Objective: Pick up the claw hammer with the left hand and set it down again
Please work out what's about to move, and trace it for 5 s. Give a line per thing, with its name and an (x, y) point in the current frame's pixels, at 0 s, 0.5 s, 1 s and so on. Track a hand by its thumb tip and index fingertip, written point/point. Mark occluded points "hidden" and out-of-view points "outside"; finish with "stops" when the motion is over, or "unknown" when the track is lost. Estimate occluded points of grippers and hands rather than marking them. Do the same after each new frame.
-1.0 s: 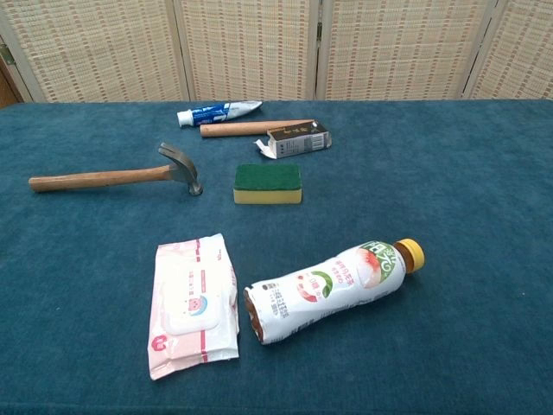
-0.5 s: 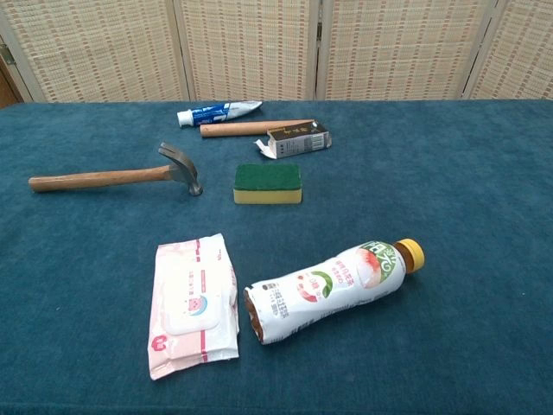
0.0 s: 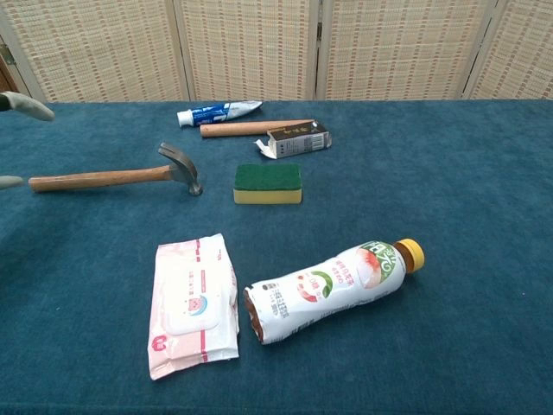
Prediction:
claw hammer with wooden handle: (122, 176) (122, 176) (122, 176) (122, 176) (122, 176) (118, 177) (118, 167) (148, 136) (182, 129) (185, 137) (177, 131)
five-fingered robot hand: (22, 181)/(53, 118) (95, 185)/(123, 141) (122, 188)/(132, 163) (135, 189)/(137, 170) (136, 187)/(134, 172) (136, 178)/(133, 170) (146, 169)/(143, 160) (175, 146)/(180, 135) (210, 138)/(216, 126) (215, 147)/(221, 134) (209, 140)/(214, 130)

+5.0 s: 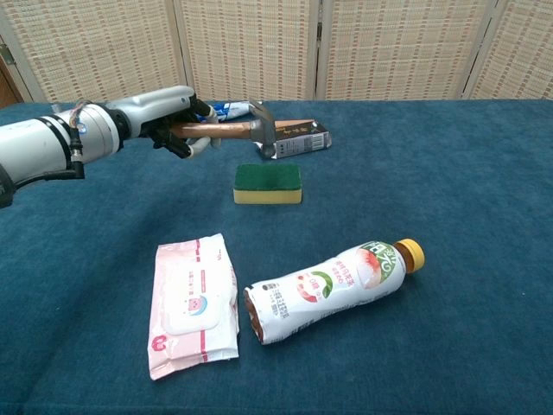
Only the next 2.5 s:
claw hammer with wooden handle: (177, 131) (180, 140) (137, 148) (132, 159) (137, 177) (137, 177)
five-fingered robot hand: (209, 140)/(214, 130) (211, 150)/(215, 137) (171, 156)/(175, 144) (143, 164)/(160, 128) (88, 147)/(96, 76) outside

